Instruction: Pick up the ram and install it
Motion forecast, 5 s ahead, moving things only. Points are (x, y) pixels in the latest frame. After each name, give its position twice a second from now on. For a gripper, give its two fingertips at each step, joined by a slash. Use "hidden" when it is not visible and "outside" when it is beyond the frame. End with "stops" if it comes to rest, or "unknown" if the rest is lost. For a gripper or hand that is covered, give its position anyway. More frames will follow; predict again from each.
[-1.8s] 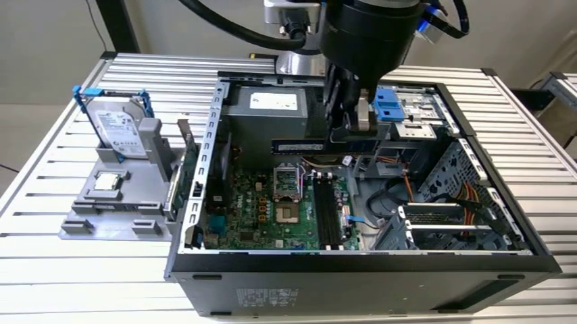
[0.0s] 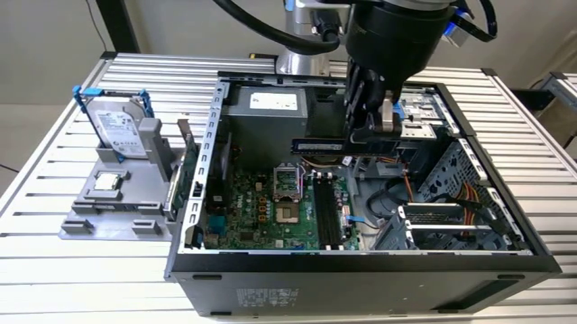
RAM stick: (343, 147) (350, 147) (354, 147) (355, 147) (356, 147) (356, 147) (356, 145) (355, 143) (354, 140) (354, 137) (353, 134)
gripper: (352, 148)/(352, 148) (357, 148)/(357, 148) (361, 148)/(361, 148) (361, 148)/(361, 148) (362, 148)/(362, 148) (362, 148)/(362, 148) (362, 147)/(362, 147) (361, 144)/(361, 144) (360, 141)/(360, 141) (359, 138)/(359, 138) (358, 135)/(358, 135)

